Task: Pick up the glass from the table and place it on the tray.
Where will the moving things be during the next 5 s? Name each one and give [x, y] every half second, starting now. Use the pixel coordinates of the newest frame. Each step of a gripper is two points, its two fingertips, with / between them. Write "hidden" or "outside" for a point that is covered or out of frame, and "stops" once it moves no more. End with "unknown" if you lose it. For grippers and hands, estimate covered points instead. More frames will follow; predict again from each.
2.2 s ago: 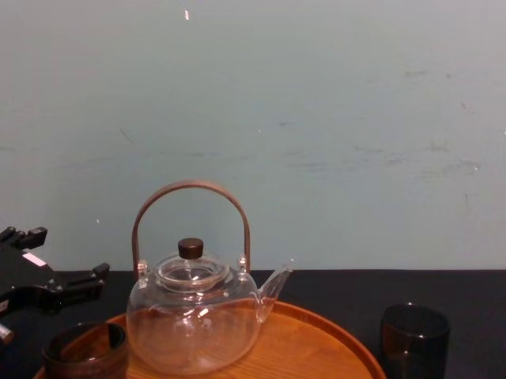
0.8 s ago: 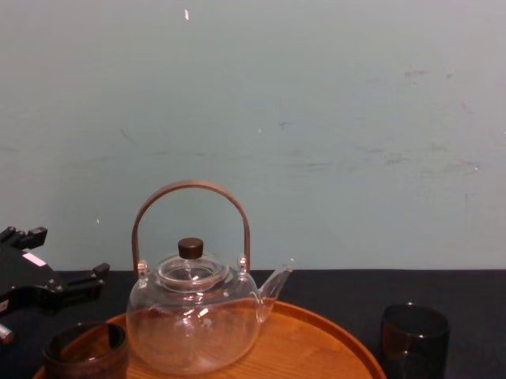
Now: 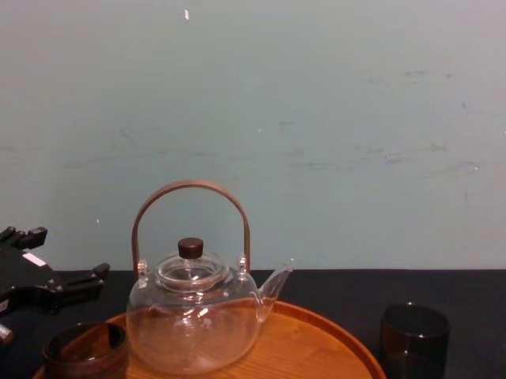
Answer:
smoky glass cup: hidden hidden hidden hidden hidden hidden [486, 366] [444, 347] [381, 337] [330, 337] [307, 352]
right gripper: outside outside outside outside outside outside outside [430, 349]/[464, 304] [363, 341]/[396, 292] [309, 346]/[342, 293] [283, 369]/[317, 312]

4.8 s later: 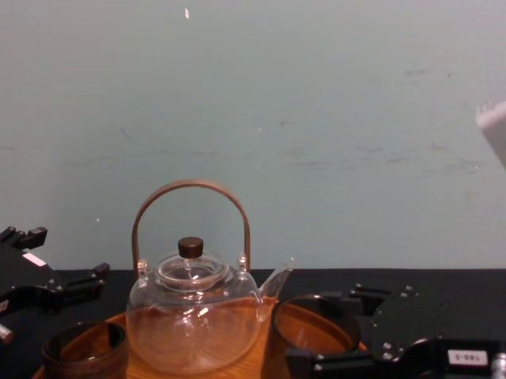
smoky glass cup: [311, 347] [300, 360] [298, 367] [296, 372] [296, 374] stops
right gripper: [289, 362]/[323, 304] [274, 377]/[309, 323] [272, 377]/[307, 341] [271, 377]/[305, 356] [271, 377]/[305, 363] [271, 377]/[306, 368] [272, 377]/[307, 371] [272, 377]/[308, 369] [279, 377]/[315, 365] [325, 377]/[364, 354] [403, 377]/[442, 345]

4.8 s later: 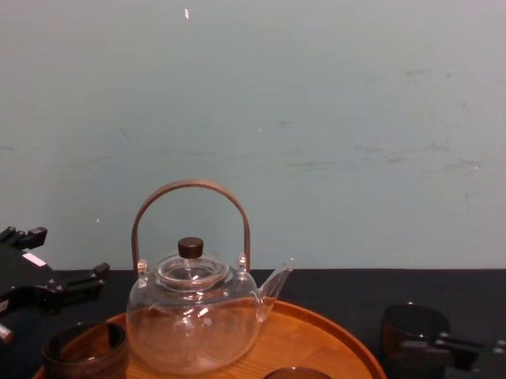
right gripper: [365, 377]/[404, 352] [459, 377]/[498, 335] [457, 370]/[499, 331] [455, 361]/[500, 328] [430, 356]/[474, 326] [414, 351]/[456, 324] [401, 346]/[440, 321] [393, 341]/[431, 317] stops

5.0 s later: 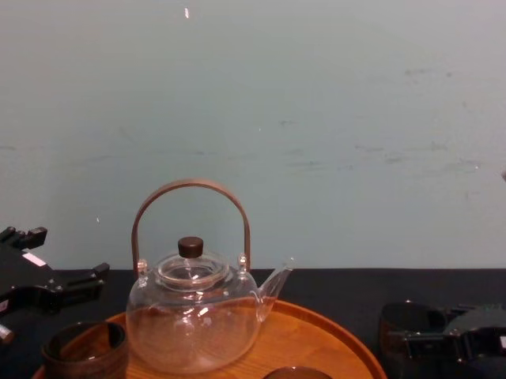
smoky glass cup: [413, 342] [415, 324] [401, 282] [362, 282] [342, 294] [327, 309] [316, 322] [317, 328] [319, 335] [319, 341] [318, 346]
right gripper: [391, 342]/[429, 318] [395, 320]/[433, 298] [379, 282]/[420, 255] [341, 284]/[378, 252] [323, 296]/[358, 264] [310, 312]/[344, 279] [300, 325]/[332, 292] [301, 333]/[333, 299] [302, 340]/[335, 306] [302, 346]/[335, 310] [308, 347]/[342, 307]

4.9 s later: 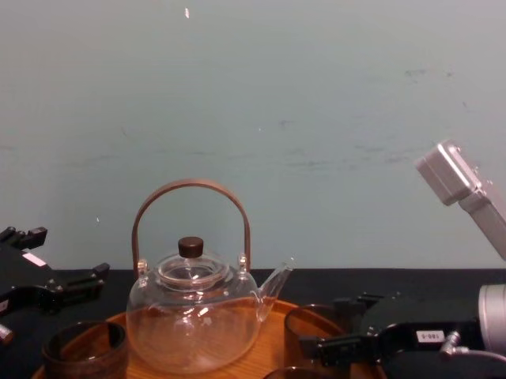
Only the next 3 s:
right gripper: [301, 347]/[336, 308] [333, 344]/[365, 304] [364, 341]/[394, 299] [398, 328]/[429, 288] [435, 286]/[481, 256] [447, 285]/[500, 260] [447, 288]/[500, 262]

